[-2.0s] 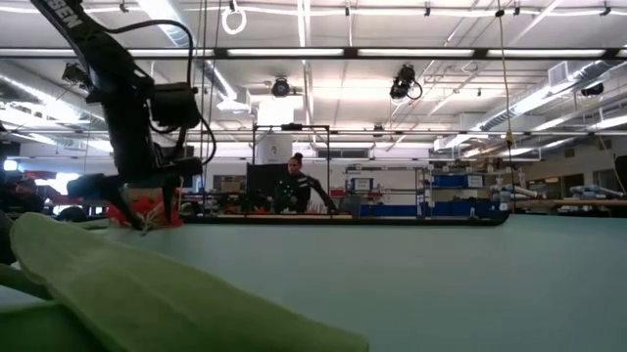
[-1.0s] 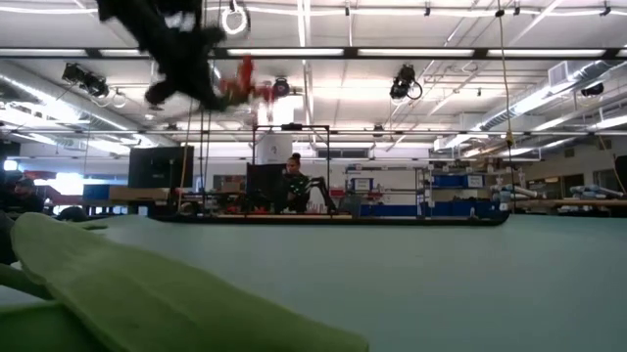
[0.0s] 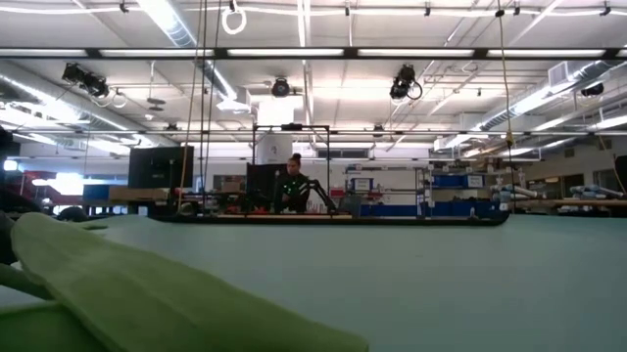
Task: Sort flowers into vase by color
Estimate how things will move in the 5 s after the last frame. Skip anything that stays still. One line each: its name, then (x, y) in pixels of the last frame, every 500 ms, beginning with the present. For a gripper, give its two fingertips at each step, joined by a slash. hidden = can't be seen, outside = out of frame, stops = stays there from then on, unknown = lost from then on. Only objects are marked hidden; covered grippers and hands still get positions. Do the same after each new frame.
red artificial flower: hidden hidden hidden hidden (12, 20) hidden hidden hidden (22, 2) hidden hidden

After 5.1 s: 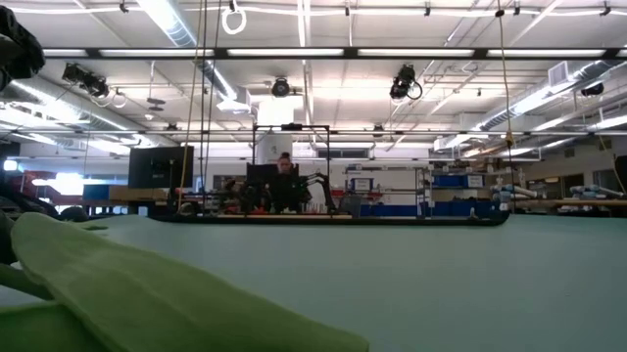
robot's left gripper: outside outside outside outside outside (135, 44)/(148, 13) (166, 70)/(187, 47) (182, 62)/(200, 41) (189, 56)/(202, 32) (189, 55)/(191, 31) (175, 67)/(171, 47)
robot's right gripper: outside outside outside outside outside outside outside outside outside (295, 2)/(299, 20) (336, 128)/(346, 139)

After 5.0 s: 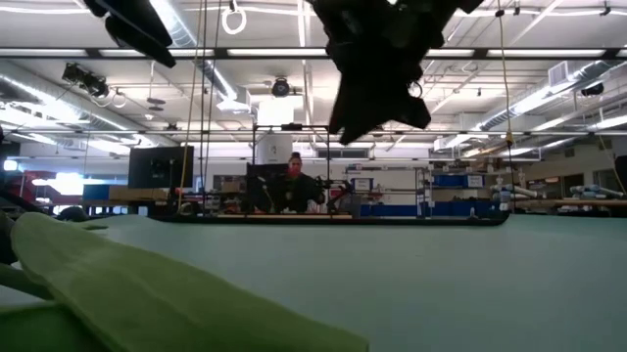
artificial flower with broad green leaves: (142, 298) (142, 298) (142, 298) (142, 298) (151, 287) (199, 202) (261, 31) (284, 5) hidden hidden (229, 10)
robot's left gripper: (175, 67)/(171, 47) (175, 66)/(170, 46) (173, 68)/(168, 47) (172, 68)/(168, 48) (171, 69)/(167, 49) (168, 68)/(166, 45) (188, 23)/outside outside outside outside outside
robot's right gripper: (336, 128)/(346, 139) (347, 102)/(355, 113) (376, 119)/(365, 142) outside/(616, 316) outside/(559, 348) (343, 184)/(343, 184) (279, 30)/(279, 30) outside outside outside outside

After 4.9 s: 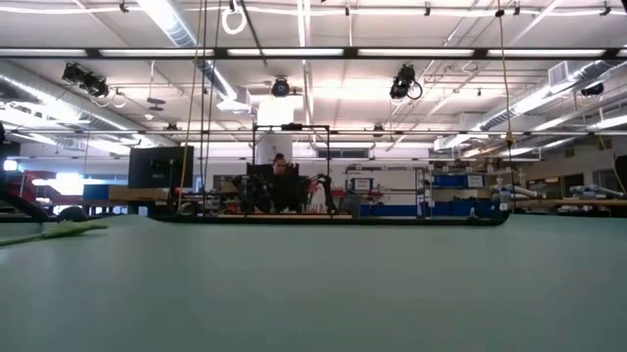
artificial flower with broad green leaves: (232, 4) (218, 33) (219, 45) hidden hidden hidden hidden hidden hidden hidden hidden

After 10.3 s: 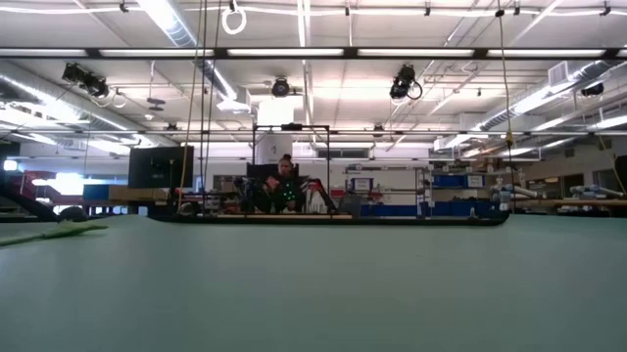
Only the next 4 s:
robot's left gripper: outside outside outside outside outside outside outside outside (162, 45)/(173, 12)

